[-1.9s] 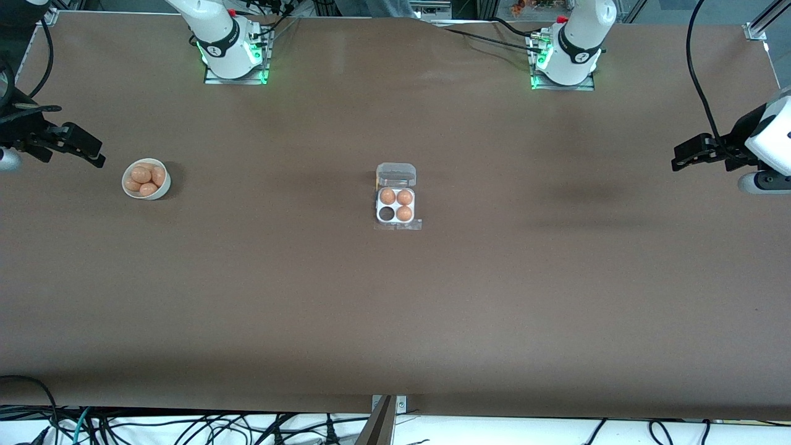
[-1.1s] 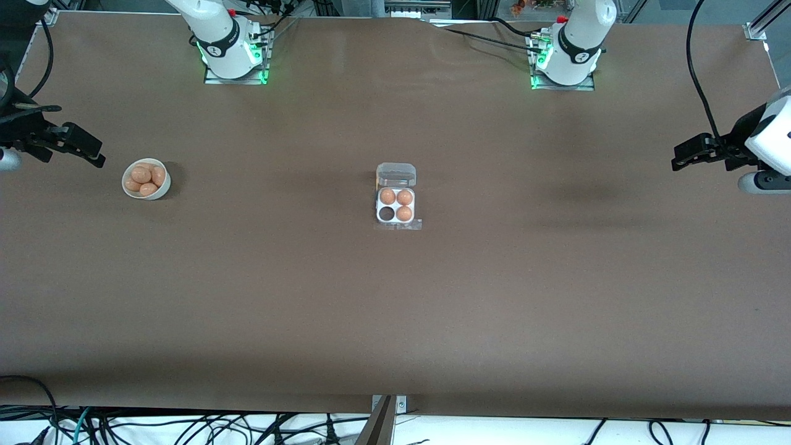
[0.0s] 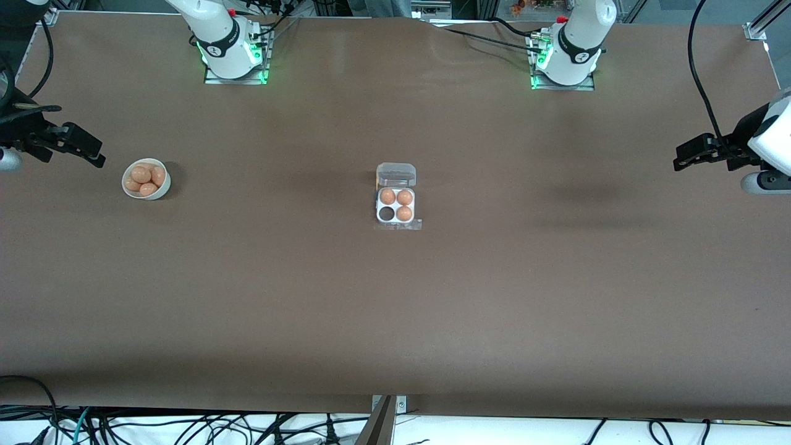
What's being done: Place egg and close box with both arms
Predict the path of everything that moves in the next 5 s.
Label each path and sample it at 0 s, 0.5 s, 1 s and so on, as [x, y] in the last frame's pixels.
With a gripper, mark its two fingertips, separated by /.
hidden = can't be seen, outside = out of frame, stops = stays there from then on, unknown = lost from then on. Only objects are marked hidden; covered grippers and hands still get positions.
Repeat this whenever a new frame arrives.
robot's right gripper: [52, 158]/[101, 164] [52, 158]/[101, 164] [53, 158]/[102, 163] [69, 168]/[116, 173] [94, 186]/[136, 190] [113, 187]/[150, 191] [118, 177]/[151, 180] [123, 176]/[155, 178] [134, 176]/[151, 177] [134, 175]/[150, 176] [124, 178]/[141, 178]

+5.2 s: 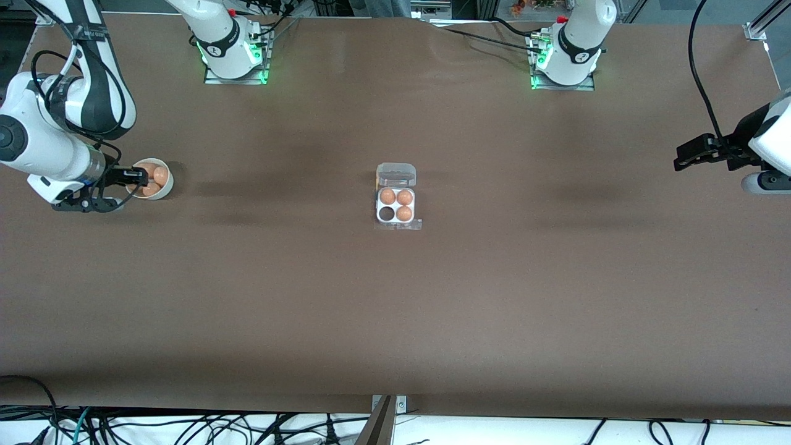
brown egg: [138, 178] [208, 205] [281, 209] [354, 213] [387, 214] [387, 213] [387, 213] hidden [387, 213] stops
robot's left gripper: [677, 166]/[728, 165] [678, 166]/[728, 165] [678, 166]/[728, 165] [678, 166]/[728, 165] [678, 166]/[728, 165] [677, 166]/[727, 165] [674, 166]/[724, 165] [666, 165]/[715, 166] [606, 148]/[652, 154] [528, 138]/[552, 140] [463, 123]/[470, 123]
robot's right gripper: [125, 182]/[144, 183] [193, 207]/[212, 208] [289, 221]/[306, 224] [347, 219]/[363, 224] [374, 209]/[390, 214] [377, 206]/[393, 211] [376, 205]/[398, 212] [368, 210]/[400, 221] [343, 230]/[374, 245] [289, 245]/[323, 257] [175, 230]/[215, 233]

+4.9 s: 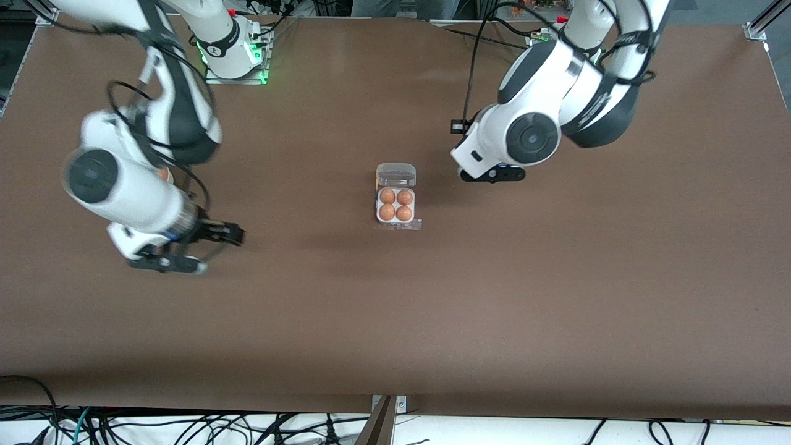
robot's left gripper: [470, 124]/[478, 124] [440, 119]/[447, 119] [420, 124]/[423, 124] [406, 133]/[409, 133] [397, 144]/[400, 144] [395, 158]/[398, 157] [396, 177]/[399, 176] [414, 212]/[433, 210] [484, 241]/[525, 231] [575, 252]/[621, 241] [680, 242]/[731, 231]
robot's right gripper: [200, 238]/[239, 243] [109, 180]/[155, 184] [57, 139]/[106, 147] [51, 147]/[100, 154] [58, 154]/[106, 160] stops

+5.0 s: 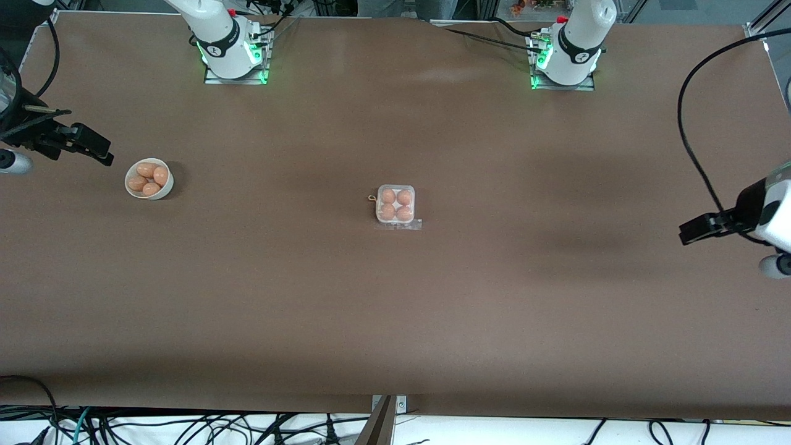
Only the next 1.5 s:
robot's left gripper: [684, 239]/[736, 229] [700, 206]/[751, 203] [675, 193]/[724, 192] [675, 189]/[723, 188]

